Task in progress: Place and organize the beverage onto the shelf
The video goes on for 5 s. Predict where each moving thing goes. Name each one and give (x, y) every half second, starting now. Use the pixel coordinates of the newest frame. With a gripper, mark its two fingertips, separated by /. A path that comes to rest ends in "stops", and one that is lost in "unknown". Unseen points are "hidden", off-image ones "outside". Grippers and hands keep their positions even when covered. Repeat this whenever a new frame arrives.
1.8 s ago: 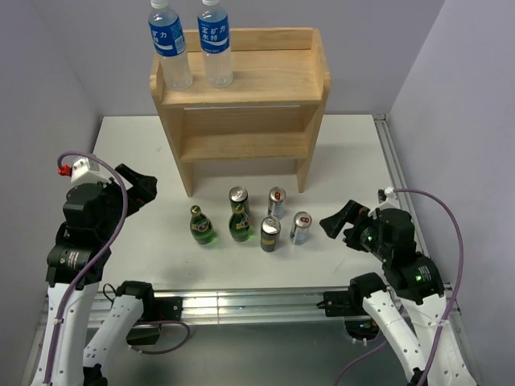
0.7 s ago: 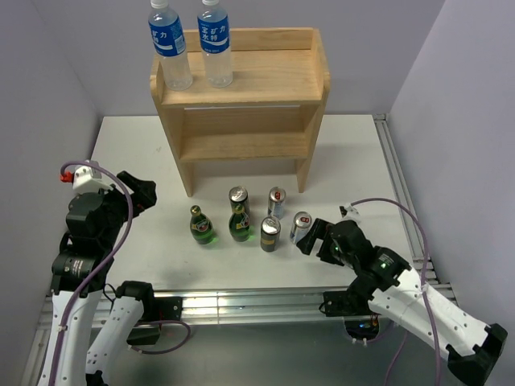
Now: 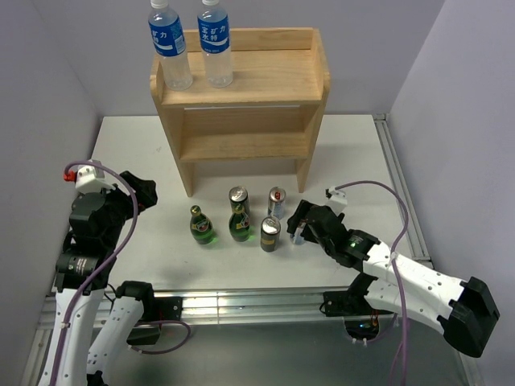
silver and blue can: (300, 228) (300, 228) (300, 224) (299, 222) (300, 220) (304, 217) (308, 186) (302, 109) (295, 68) (299, 59) (304, 58)
robot's left gripper: (126, 194)/(153, 181) (128, 194)/(154, 182) (129, 198)/(156, 186) (132, 195)/(159, 184) (135, 194)/(163, 183) (136, 192)/(164, 182) (135, 178)/(162, 167) (140, 166)/(166, 156) (138, 171)/(163, 161) (138, 175)/(164, 167) (140, 176)/(167, 169)
robot's right gripper: (289, 221)/(314, 229) (282, 231)/(308, 236) (288, 227)/(314, 234) (289, 224)/(314, 230) (289, 215)/(311, 221) (294, 214)/(310, 218) (294, 186)/(313, 190) (290, 98)/(314, 98) (276, 72)/(300, 69) (296, 66)/(320, 65) (287, 67)/(319, 69)

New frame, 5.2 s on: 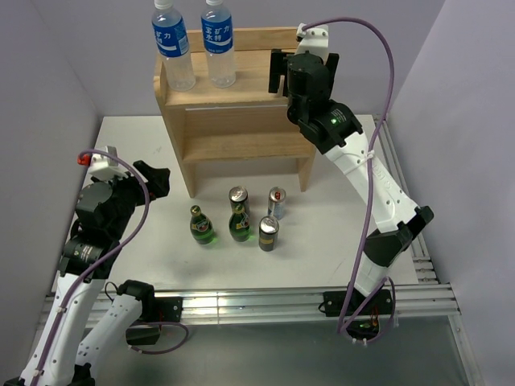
silver and blue can: (276, 203) (276, 203) (276, 203) (276, 203) (276, 203) (276, 203) (276, 203) (277, 200) (282, 195) (293, 162) (298, 103)
black and yellow can: (268, 234) (268, 234) (268, 234) (268, 234) (268, 234) (260, 232) (254, 230) stops
robot's left gripper: (140, 176)/(168, 169) (141, 176)/(168, 169) (142, 172)/(169, 165) (141, 172)/(169, 164) (143, 174)/(171, 166) (144, 174)/(172, 167) (145, 176)/(174, 170) (148, 182)/(176, 177) (149, 182)/(178, 177) (148, 177)/(177, 172) (146, 167)/(176, 162)
robot's right gripper: (283, 71)/(319, 74) (285, 76)/(320, 79) (322, 93)/(359, 101) (293, 180)/(324, 181) (280, 219)/(307, 220) (269, 223)/(295, 223) (268, 214)/(294, 214) (261, 205)/(285, 206) (265, 203)/(281, 203) (278, 172)/(297, 173) (269, 108)/(292, 106)

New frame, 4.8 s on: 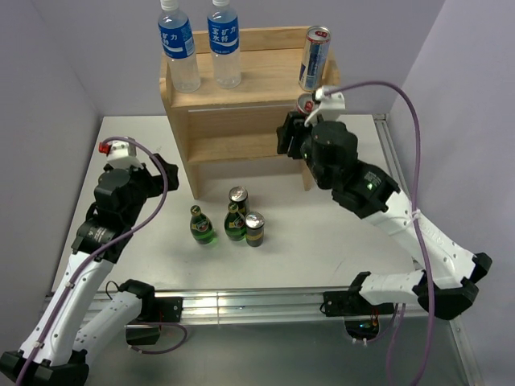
silver and blue can: (314, 59) (316, 51) (316, 47) (317, 48) (318, 48) stops
silver and blue can: (303, 119) (291, 79) (289, 56) (291, 49) (286, 46) stops
robot's left gripper: (147, 172)/(176, 166) (145, 167)/(174, 162) (147, 166)/(177, 161) (151, 164)/(181, 161) (154, 164)/(184, 161) (155, 162)/(184, 159) (158, 160)/(187, 157) (158, 159)/(187, 155) (161, 160)/(190, 156) (163, 167)/(191, 162) (156, 174)/(184, 168)
robot's right gripper: (279, 128)/(301, 128) (267, 93)/(290, 91) (275, 73)/(298, 73) (275, 59)/(296, 60) (274, 57)/(296, 59) (269, 63)/(297, 65) (275, 71)/(304, 74) (278, 96)/(310, 100) (278, 180)/(308, 179) (263, 238)/(289, 234) (249, 238)/(273, 234)

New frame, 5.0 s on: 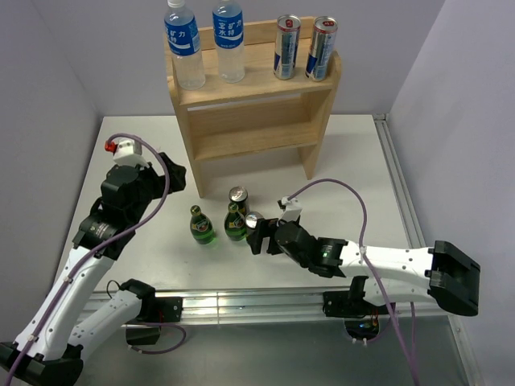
black and yellow can: (254, 229) (254, 229) (254, 228) (258, 223) (262, 218) (282, 183) (302, 131) (293, 116) (298, 113) (303, 112) (307, 116)
robot's left gripper: (155, 175)/(184, 168) (149, 179)/(178, 172) (149, 182)/(177, 175) (149, 186)/(177, 180) (149, 187)/(177, 181) (150, 188)/(177, 181) (151, 180)/(179, 173) (151, 177)/(179, 171) (153, 177)/(182, 172) (154, 175)/(184, 171) (158, 171)/(187, 167)
robot's right gripper: (248, 238)/(272, 234) (244, 236)/(268, 232) (242, 233)/(267, 228) (242, 229)/(265, 224) (247, 222)/(264, 219) (259, 197)/(278, 195) (286, 132)/(307, 133) (283, 123)/(304, 123) (290, 118)/(311, 120) (291, 108)/(310, 112) (299, 120)/(318, 125)

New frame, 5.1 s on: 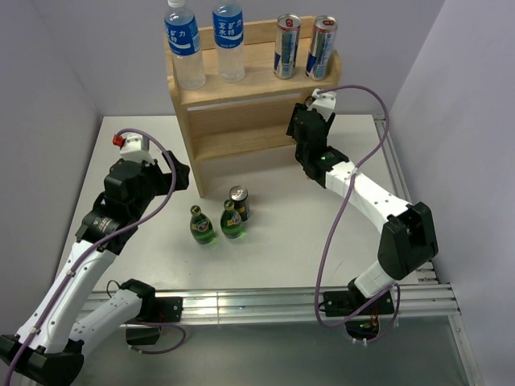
black and yellow can: (240, 203) (240, 203) (240, 203) (240, 203) (240, 203) (240, 203) (240, 203) (239, 203) (239, 203) (241, 199) (247, 189)
green glass bottle: (231, 221) (231, 221) (231, 221) (231, 221) (231, 221) (231, 221) (225, 219) (218, 214) (217, 212) (214, 211) (213, 210)
robot's left gripper: (159, 171)/(188, 167) (157, 171)/(186, 167) (154, 172)/(183, 168) (150, 176)/(179, 172) (148, 182)/(177, 177) (146, 189)/(174, 184) (144, 196)/(172, 191) (143, 197)/(172, 193) (143, 196)/(172, 192) stops
robot's right gripper: (299, 120)/(317, 125) (291, 123)/(317, 130) (291, 127)/(319, 134) (305, 139)/(334, 148) (286, 189)/(315, 196) (253, 224)/(280, 223) (237, 221)/(263, 218) (232, 213)/(258, 211) (230, 207)/(256, 205) (226, 202)/(249, 200) (229, 201)/(246, 199)

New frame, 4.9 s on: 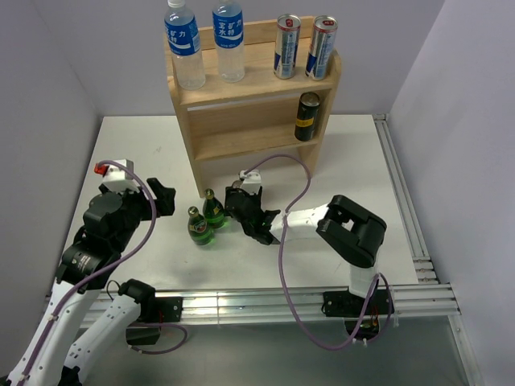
black and yellow can: (241, 198) (262, 163) (279, 132) (283, 120) (285, 123) (283, 117) (284, 114) stops
robot's left gripper: (144, 192)/(174, 189) (145, 187)/(175, 184) (150, 175)/(179, 171) (149, 171)/(179, 168) (147, 173)/(177, 170) (146, 174)/(177, 172) (147, 175)/(178, 173) (145, 176)/(177, 175) (145, 176)/(177, 175) (145, 176)/(177, 175) (156, 186)/(185, 185)
robot's right gripper: (228, 200)/(246, 199) (244, 195)/(263, 192) (271, 124)/(293, 125) (274, 122)/(295, 123) (274, 129)/(295, 131) (276, 121)/(296, 124) (277, 117)/(296, 121) (274, 115)/(300, 122) (273, 115)/(300, 123) (275, 128)/(303, 135) (267, 149)/(296, 153)

